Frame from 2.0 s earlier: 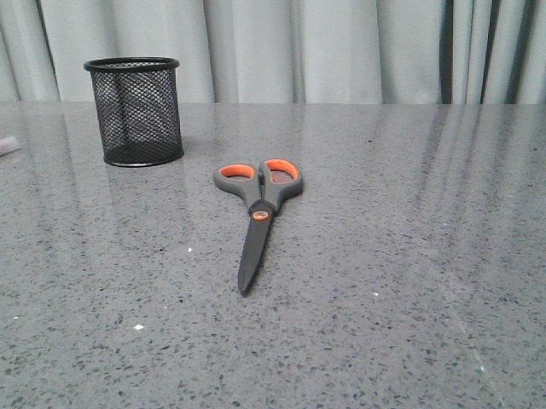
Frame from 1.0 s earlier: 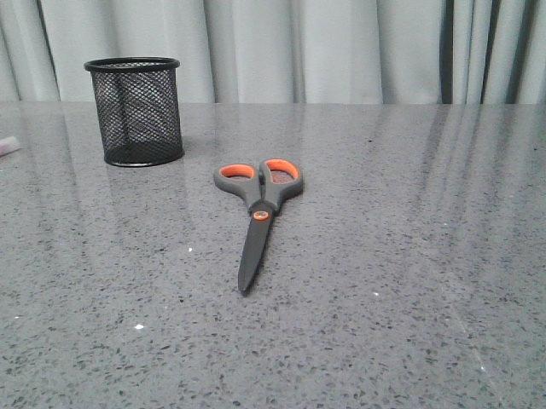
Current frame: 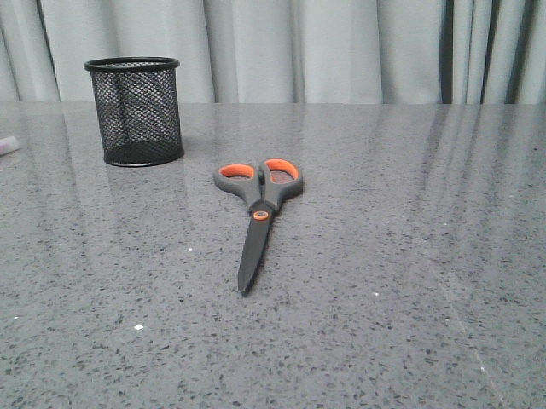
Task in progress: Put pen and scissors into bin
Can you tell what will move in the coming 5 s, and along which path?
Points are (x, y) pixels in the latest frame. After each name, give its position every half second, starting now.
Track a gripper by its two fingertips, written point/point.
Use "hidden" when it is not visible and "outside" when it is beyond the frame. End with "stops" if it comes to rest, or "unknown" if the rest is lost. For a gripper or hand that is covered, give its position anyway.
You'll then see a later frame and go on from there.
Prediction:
pink pen: (7, 146) (7, 146) (7, 146) (7, 146) (7, 146) (8, 146) (10, 147) (12, 148) (13, 148) hidden (130, 12)
robot's left gripper: outside outside outside outside outside outside outside outside outside (39, 31)/(46, 29) outside

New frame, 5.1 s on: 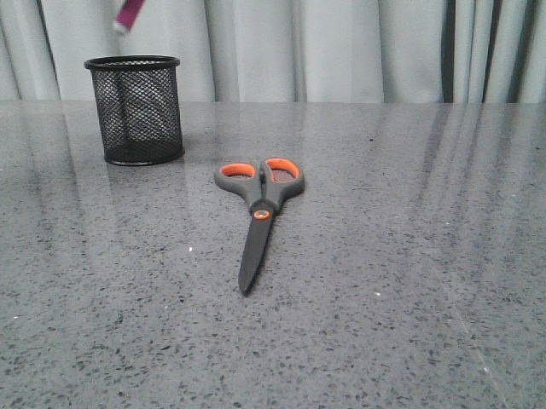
pink pen: (130, 12) (147, 41) (159, 49) (140, 98) stops
robot's left gripper: outside (167, 51)/(174, 50) (172, 74)/(180, 74) (146, 25)/(175, 23) outside outside stops
robot's right gripper: outside outside outside outside outside (384, 40)/(432, 66) (296, 136)/(348, 130) (235, 191)/(291, 192) (228, 207)/(282, 206) (240, 209)/(290, 199) (247, 206)/(296, 193)

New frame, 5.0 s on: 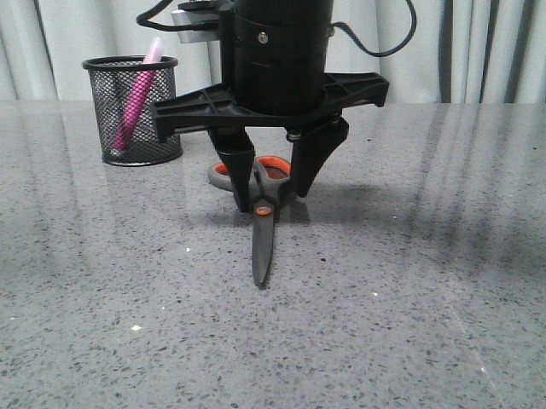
grey and orange scissors: (258, 201) (260, 200) (263, 199) (240, 158) (180, 56) (155, 10) (145, 14) (149, 19) (156, 24) (152, 33) (145, 42)
robot's right gripper: (247, 206)/(296, 193) (250, 205)/(298, 192) (249, 206)/(283, 197) (250, 199)/(274, 192) (159, 2)/(187, 3) outside outside outside outside (144, 7)/(163, 9) (145, 17)/(164, 19)

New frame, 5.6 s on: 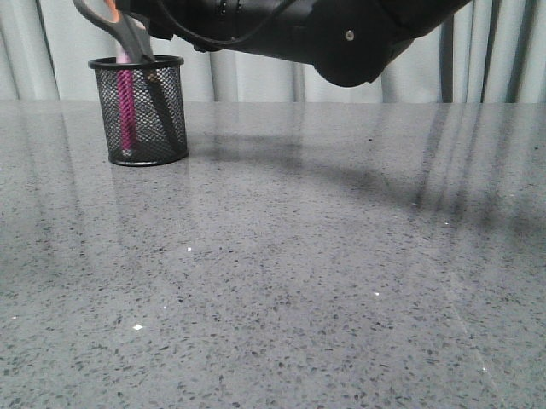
robot's right gripper: outside/(166, 5) outside outside outside stops

